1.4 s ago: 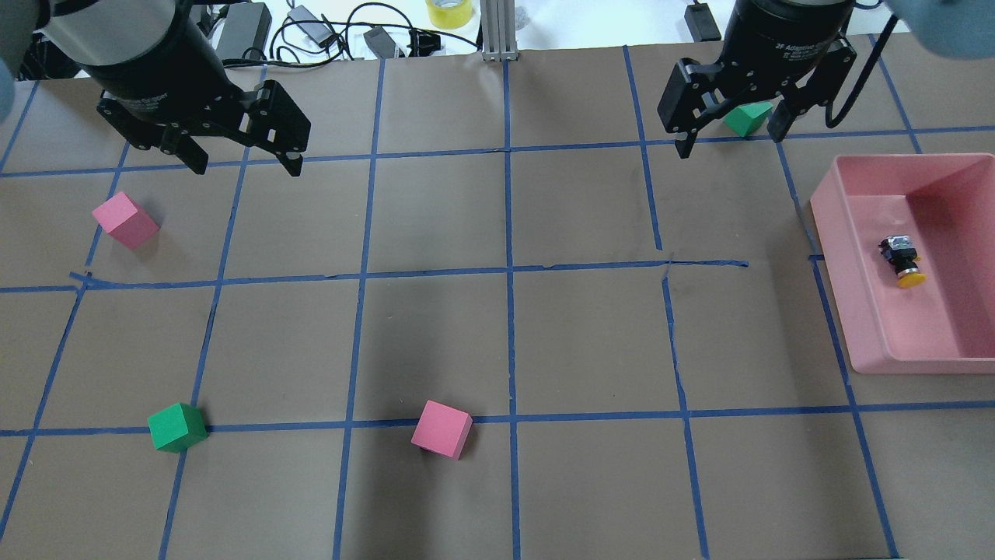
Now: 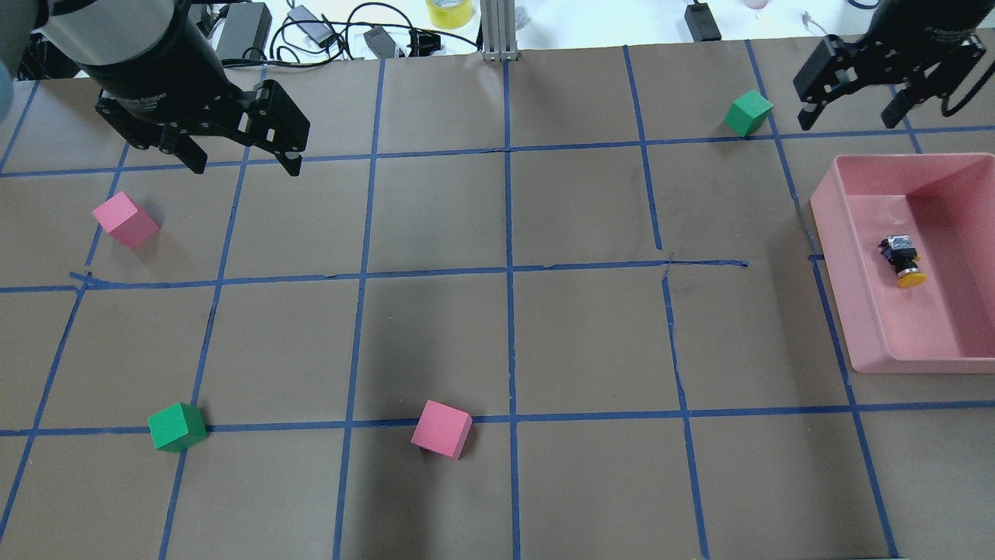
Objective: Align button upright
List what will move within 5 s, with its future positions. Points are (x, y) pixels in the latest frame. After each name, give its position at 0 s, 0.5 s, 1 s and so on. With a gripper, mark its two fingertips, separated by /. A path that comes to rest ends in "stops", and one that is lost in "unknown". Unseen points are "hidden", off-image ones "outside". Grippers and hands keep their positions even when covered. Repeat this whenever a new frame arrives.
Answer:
robot's right gripper: (815, 125)/(892, 124) (891, 160)/(965, 160) (892, 198)/(960, 201) (885, 211)/(950, 215) (875, 218)/(938, 223) (869, 223)/(931, 229) (873, 225)/(934, 228) (881, 231)/(942, 234) (880, 234)/(939, 235) (880, 239)/(938, 241) (878, 245)/(936, 247)

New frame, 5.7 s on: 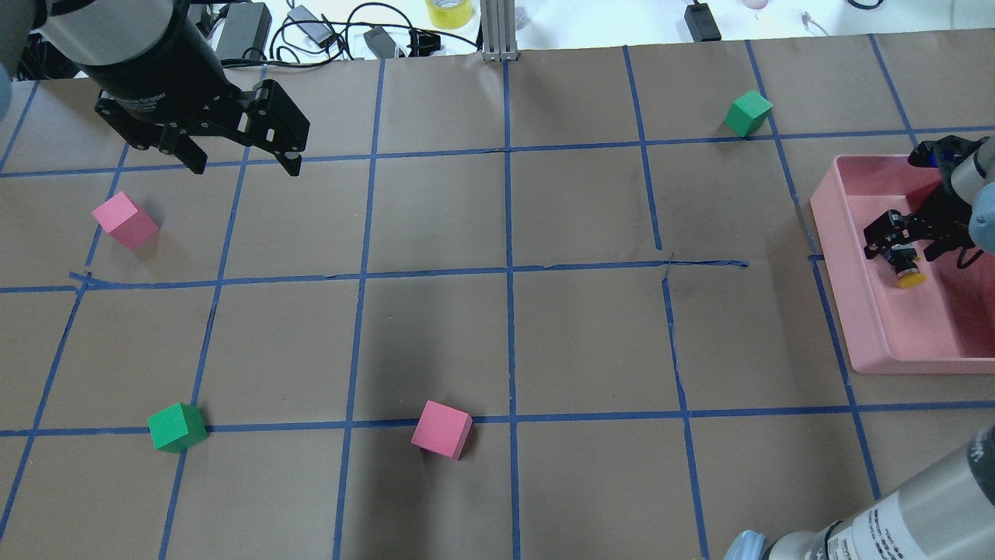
black push button with yellow cap: (903, 260) (903, 260) (905, 259) (899, 231) (880, 181) (858, 133) (700, 153) (617, 181) (548, 205) (514, 225) (497, 247)
robot's right gripper: (871, 252)/(927, 254) (875, 256)/(921, 258) (891, 254)/(918, 254) (907, 233)/(936, 234) (916, 177)/(947, 178) (840, 128)/(872, 128) (688, 147)/(718, 147) (576, 187)/(603, 188) (513, 209)/(539, 209) (496, 231)/(521, 231) (484, 247)/(510, 247)

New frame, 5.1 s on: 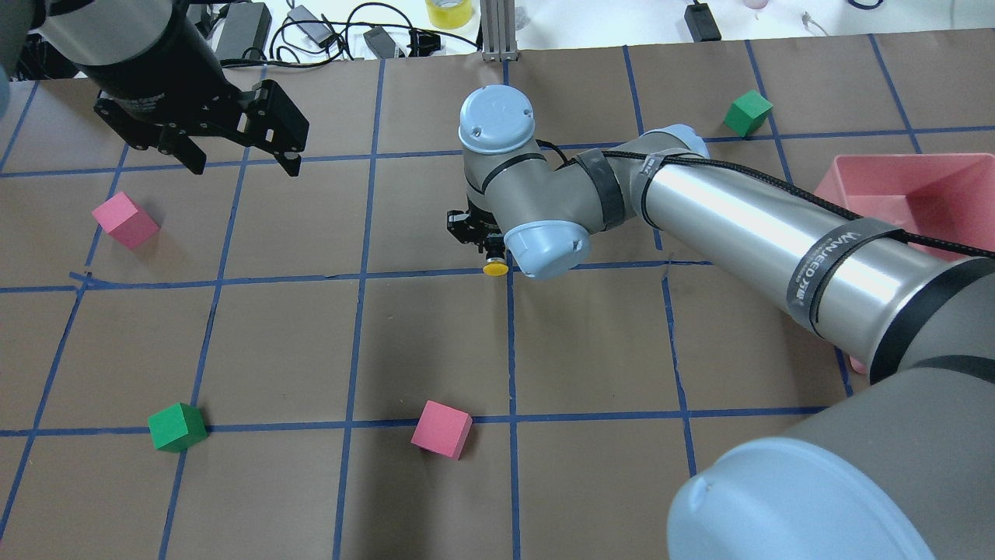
robot's right gripper: (483, 248)/(509, 248) (484, 256)/(509, 256) (486, 260)/(511, 260) (483, 263)/(516, 263) (478, 241)/(535, 240) (588, 180)/(655, 179) (722, 154)/(803, 147) (691, 146)/(777, 136) (682, 142)/(768, 132) stops

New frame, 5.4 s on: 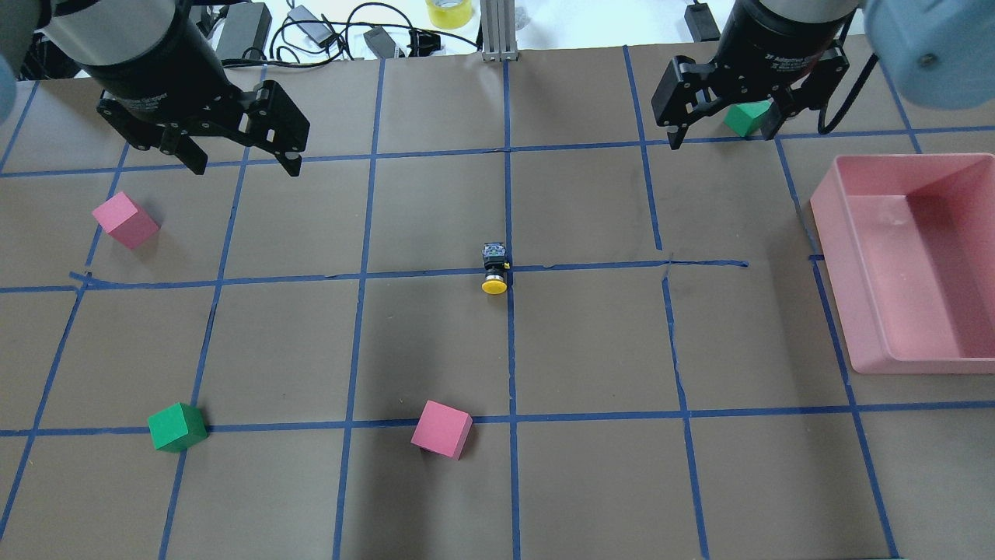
robot's left gripper: (207, 168)/(294, 168) (206, 169)/(293, 169) (205, 169)/(292, 169) (205, 168)/(292, 169) (205, 169)/(292, 169) (205, 169)/(292, 169) (205, 168)/(292, 169) (206, 169)/(293, 169) (216, 158)/(301, 159) (231, 156)/(313, 156) (252, 165)/(332, 167)

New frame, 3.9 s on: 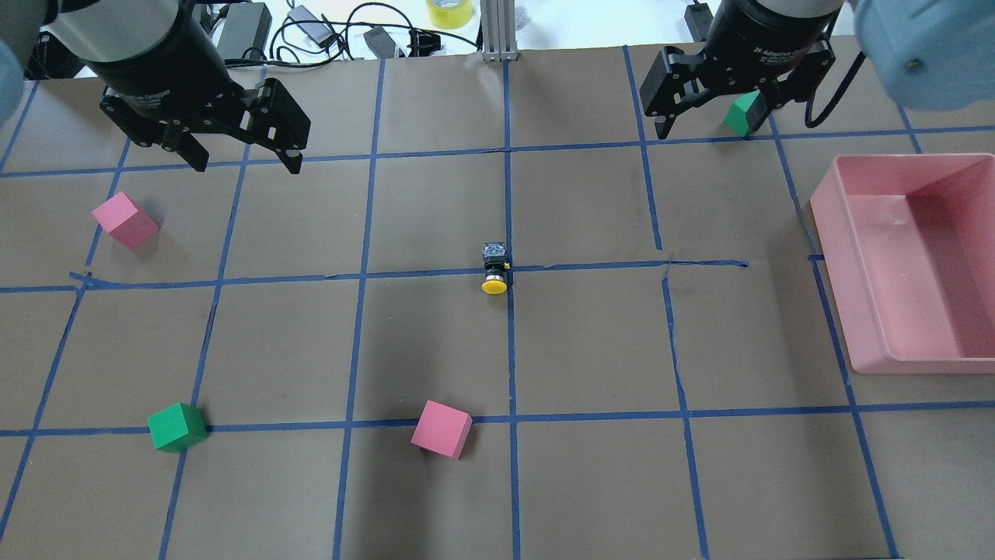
robot's left gripper: (211, 162)/(297, 162) (229, 156)/(311, 156) (241, 161)/(322, 162) (290, 172)/(364, 174) (307, 181)/(379, 178) (347, 186)/(416, 180) (385, 202)/(448, 195) (429, 239)/(487, 230) (462, 260)/(512, 254) (470, 273)/(515, 269) (473, 278)/(510, 275)

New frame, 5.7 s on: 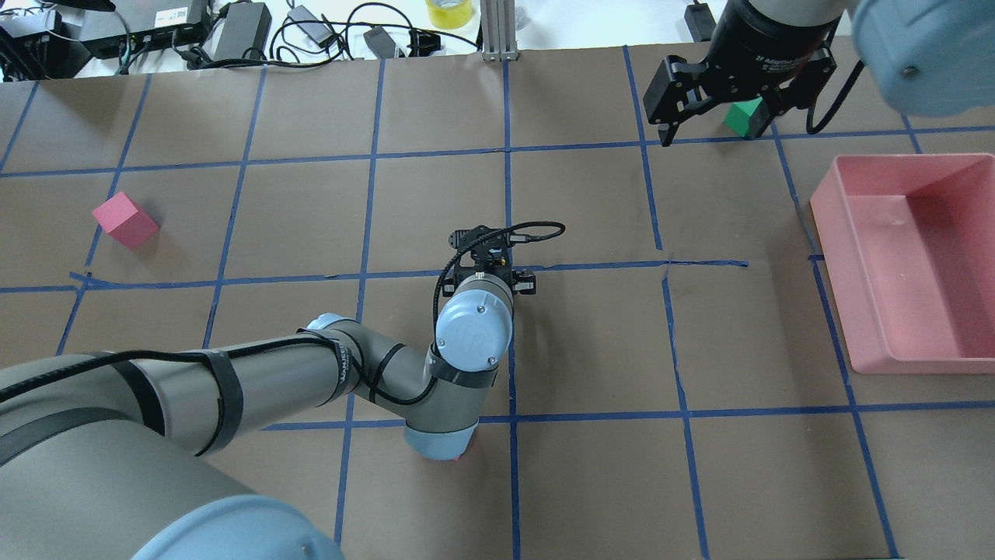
black push button with yellow cap: hidden hidden (475, 234) (491, 242) (496, 246) (501, 250) (504, 252) (508, 260) stops
robot's left gripper: (483, 265)/(502, 264) (472, 238)/(491, 237) (467, 244)/(486, 239) (492, 256)/(505, 241) (514, 253)/(522, 236) (515, 260)/(522, 243) (513, 263)/(520, 246) (502, 268)/(521, 223) (466, 221)/(494, 168) (391, 190)/(445, 137) (268, 182)/(352, 163)

